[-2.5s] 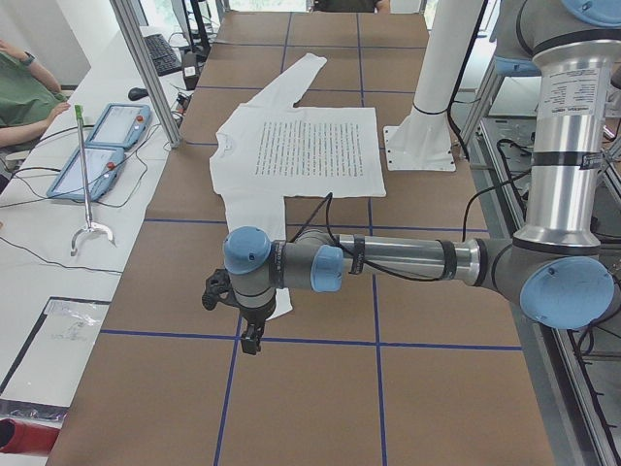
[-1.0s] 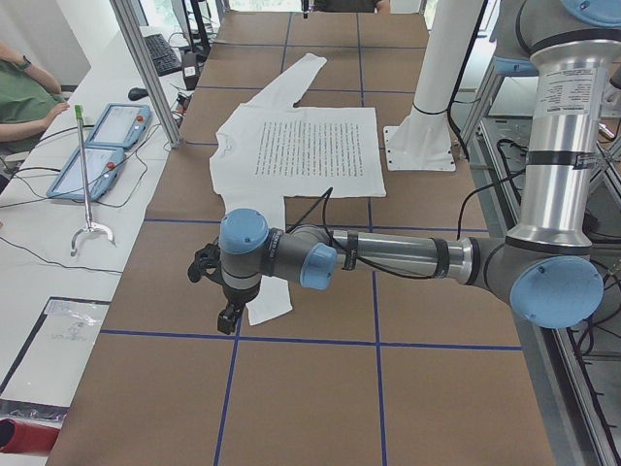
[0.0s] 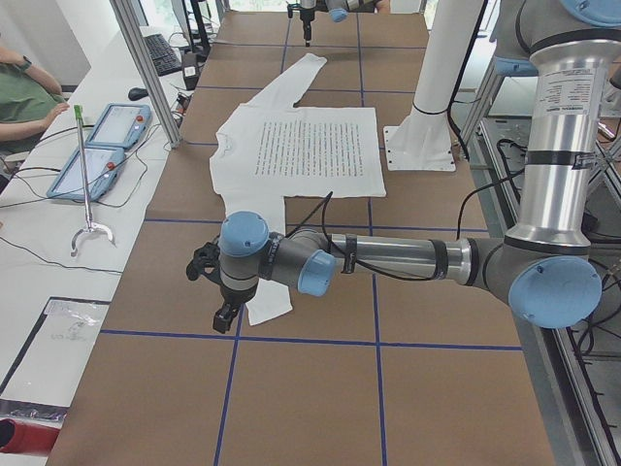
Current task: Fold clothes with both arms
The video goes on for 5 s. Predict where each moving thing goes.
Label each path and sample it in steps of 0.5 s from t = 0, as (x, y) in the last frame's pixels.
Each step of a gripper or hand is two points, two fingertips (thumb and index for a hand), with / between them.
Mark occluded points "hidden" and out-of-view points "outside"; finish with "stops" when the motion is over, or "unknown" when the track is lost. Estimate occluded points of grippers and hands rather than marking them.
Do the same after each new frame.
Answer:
robot's left gripper: (226, 327)/(246, 297) (226, 326)/(246, 297) (226, 326)/(246, 297) (226, 326)/(246, 296) (225, 325)/(246, 295) (225, 325)/(246, 296) (226, 326)/(246, 297) (227, 327)/(246, 298) (228, 333)/(248, 302) (228, 339)/(247, 308) (228, 344)/(247, 313)
robot's right gripper: (309, 48)/(307, 40) (312, 56)/(310, 48) (313, 61)/(311, 52) (314, 61)/(312, 53) (315, 60)/(313, 54) (314, 59)/(313, 57) (310, 56)/(310, 56) (306, 52)/(306, 52) (291, 64)/(291, 64) (276, 89)/(276, 89) (280, 119)/(281, 119)

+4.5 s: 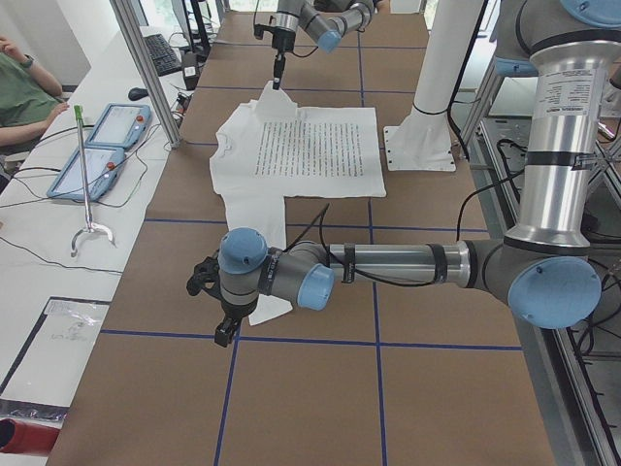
hand on the left: (1, 46)/(1, 38) (1, 47)/(1, 39) (1, 48)/(0, 41) (1, 49)/(0, 42) (1, 49)/(0, 42) (1, 49)/(1, 42) (7, 48)/(6, 39) (15, 46)/(11, 37) (17, 46)/(12, 36) (19, 46)/(14, 36) (8, 44)/(4, 36)
robot's left gripper: (228, 339)/(247, 308) (228, 344)/(247, 313) (227, 344)/(246, 313) (224, 342)/(243, 311) (219, 347)/(236, 315) (235, 343)/(244, 311) (256, 326)/(257, 296) (262, 323)/(262, 295) (265, 323)/(265, 297) (266, 324)/(266, 301) (268, 325)/(268, 305)
robot's right gripper: (276, 90)/(276, 90) (281, 120)/(281, 120) (275, 147)/(276, 147) (270, 163)/(271, 160) (270, 164)/(271, 155) (275, 148)/(277, 136) (280, 116)/(280, 103) (286, 91)/(284, 78) stops

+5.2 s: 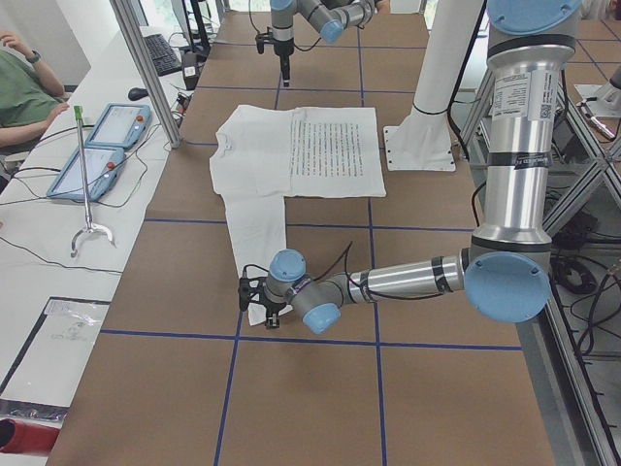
white printed long-sleeve shirt: (289, 169) (290, 168) (290, 167) (291, 165) (293, 160) (294, 156) (295, 152) stops
hand on the left: (4, 44)/(0, 36) (3, 50)/(0, 43) (2, 56)/(0, 49) (1, 57)/(0, 51) (0, 54)/(0, 48) stops
robot's left gripper: (268, 324)/(268, 306) (267, 317)/(267, 308) (266, 304)/(266, 304) (262, 269)/(262, 268) (256, 190)/(256, 189) (259, 119)/(259, 118) (268, 71)/(268, 70) (267, 78)/(267, 78) (279, 94)/(279, 94) (290, 102)/(290, 102) (292, 105)/(288, 92)
robot's right gripper: (287, 87)/(286, 74) (287, 87)/(286, 74) (287, 86)/(286, 74) (292, 79)/(290, 67) (296, 70)/(295, 58) (298, 59)/(297, 48) stops

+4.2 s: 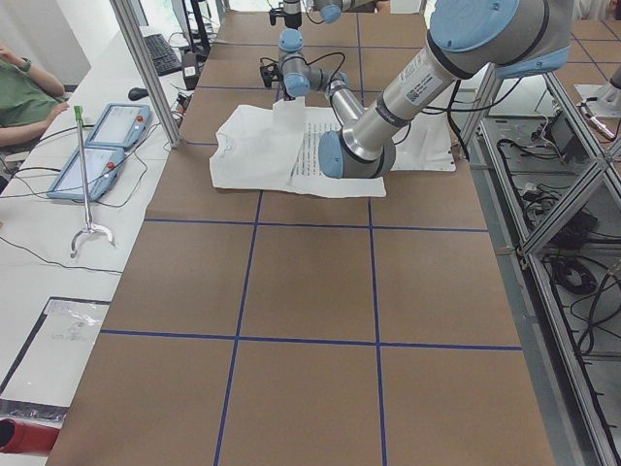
robot's left gripper: (287, 100)/(287, 100) (291, 103)/(289, 98) (292, 109)/(288, 92) (300, 126)/(299, 107) (313, 142)/(315, 121) (318, 141)/(320, 120) (319, 137)/(322, 116) stops
robot's right gripper: (297, 56)/(296, 46) (297, 57)/(296, 47) (296, 59)/(296, 50) (305, 77)/(306, 69) (334, 93)/(336, 84) (356, 110)/(357, 99) (362, 114)/(363, 103) (367, 115)/(367, 105) (368, 115)/(369, 107) stops

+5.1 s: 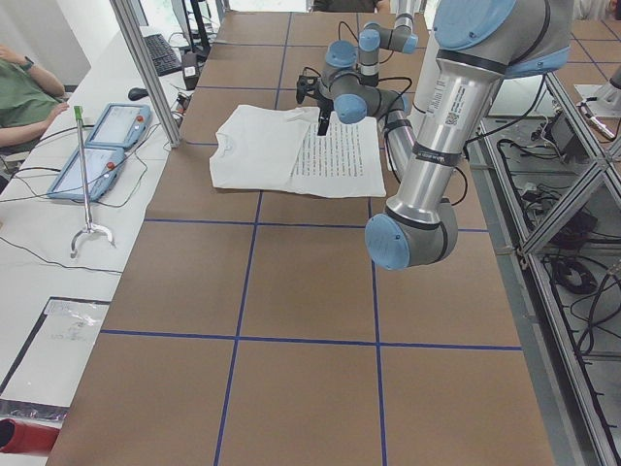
robot's left gripper: (320, 135)/(322, 113) (325, 155)/(325, 133) (358, 184)/(353, 164) (378, 196)/(371, 180) (382, 200)/(377, 187) (386, 197)/(382, 188) stops
robot's right gripper: (370, 112)/(371, 110) (370, 110)/(370, 110) (365, 107)/(365, 107) (362, 104)/(362, 104) stops

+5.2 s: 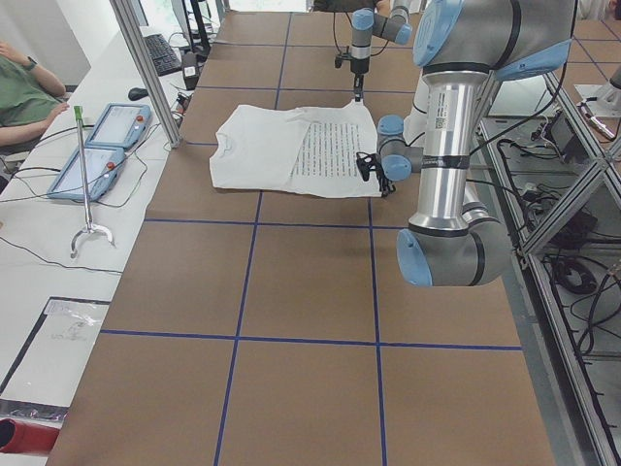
white printed long-sleeve shirt: (297, 150) (297, 149) (298, 147) (306, 142) (314, 137) (307, 141) (299, 144) (292, 146) (287, 146) stops
green-handled reacher tool: (86, 184) (86, 184) (85, 184) (53, 142) (19, 95) (19, 71) (19, 48) (18, 30) (17, 20) stops
hand on the left: (0, 49)/(0, 42) (5, 49)/(3, 42) (11, 49)/(5, 42) (11, 51)/(5, 45) (10, 53)/(5, 47) (13, 52)/(9, 44) (16, 51)/(13, 42) (14, 47)/(10, 39) stops
hand on the right: (63, 104)/(69, 106) (73, 105)/(74, 112) (83, 106)/(79, 119) (65, 95)/(68, 106) (42, 80)/(54, 88) (28, 62)/(39, 72) (14, 44)/(24, 57) (12, 38)/(21, 45) (14, 37)/(22, 39) stops
robot's left gripper: (385, 197)/(382, 191) (382, 192)/(382, 191) (383, 176)/(383, 176) (390, 157)/(390, 156) (404, 147)/(404, 147) (402, 142)/(402, 141) (362, 138)/(362, 137) (313, 146)/(313, 145) (278, 157)/(277, 156) (260, 170)/(260, 170) (253, 174)/(253, 174)
robot's right gripper: (358, 102)/(358, 102) (357, 102)/(357, 102) (357, 95)/(357, 94) (367, 76)/(367, 76) (382, 63)/(382, 63) (373, 58)/(374, 58) (336, 62)/(336, 62) (290, 62)/(290, 62) (272, 73)/(272, 73) (269, 77)/(269, 77) (266, 79)/(266, 79)

